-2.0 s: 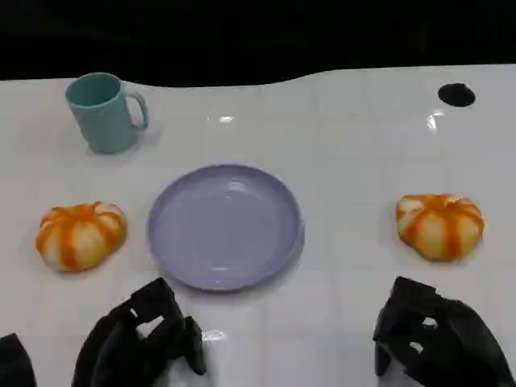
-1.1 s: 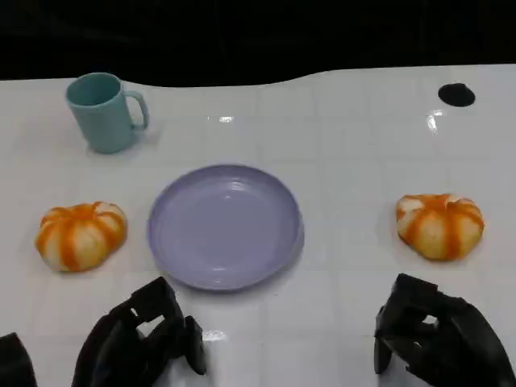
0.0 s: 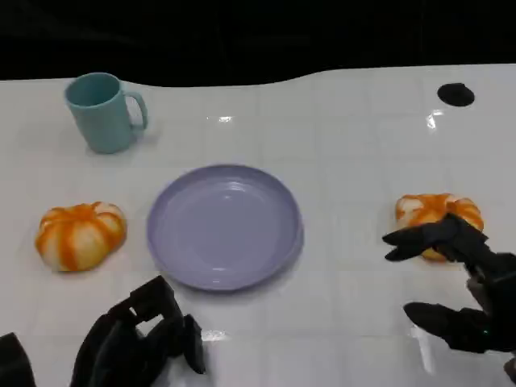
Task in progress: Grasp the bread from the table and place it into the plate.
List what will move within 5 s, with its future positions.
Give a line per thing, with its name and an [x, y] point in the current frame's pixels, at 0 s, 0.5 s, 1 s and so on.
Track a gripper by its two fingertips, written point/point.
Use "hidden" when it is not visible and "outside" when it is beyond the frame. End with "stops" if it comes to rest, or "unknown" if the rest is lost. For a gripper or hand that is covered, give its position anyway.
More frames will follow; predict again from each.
orange-striped bread bun: [439, 227] [439, 227] [439, 227] [439, 227] [439, 227] [439, 227] [439, 227] [439, 227] [437, 223] [435, 224] [418, 212]
right gripper: [405, 308]/[384, 238] [414, 283]/[400, 182] [406, 285]/[386, 179] [389, 277]/[365, 179] [408, 277]/[387, 182] [426, 280]/[408, 190] [435, 280]/[420, 194] [433, 274]/[422, 192] [428, 263]/[418, 195] [426, 257]/[414, 210] [409, 246]/[399, 206]

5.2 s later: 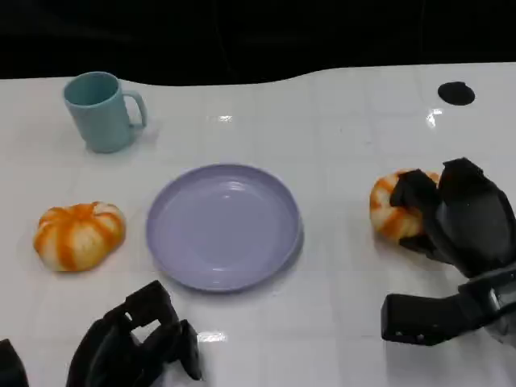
orange-striped bread bun: [410, 206] [360, 172] [324, 188] [287, 205] [249, 220] [223, 243] [219, 248] stops
right gripper: [400, 241]/[393, 202] [355, 210]/[347, 169] [322, 226]/[310, 184] [290, 241]/[273, 198] [256, 255]/[232, 207] [237, 254]/[211, 178] [254, 254]/[229, 170] [290, 275]/[279, 221] [330, 301]/[335, 285] [359, 351]/[371, 345] [366, 353]/[380, 359]

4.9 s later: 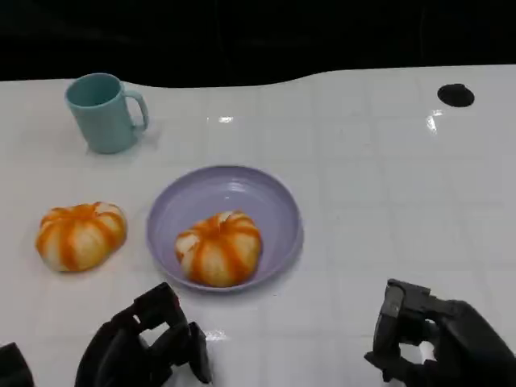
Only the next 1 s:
right gripper: [365, 356]/[379, 358] [369, 343]/[384, 363] [374, 340]/[386, 363]

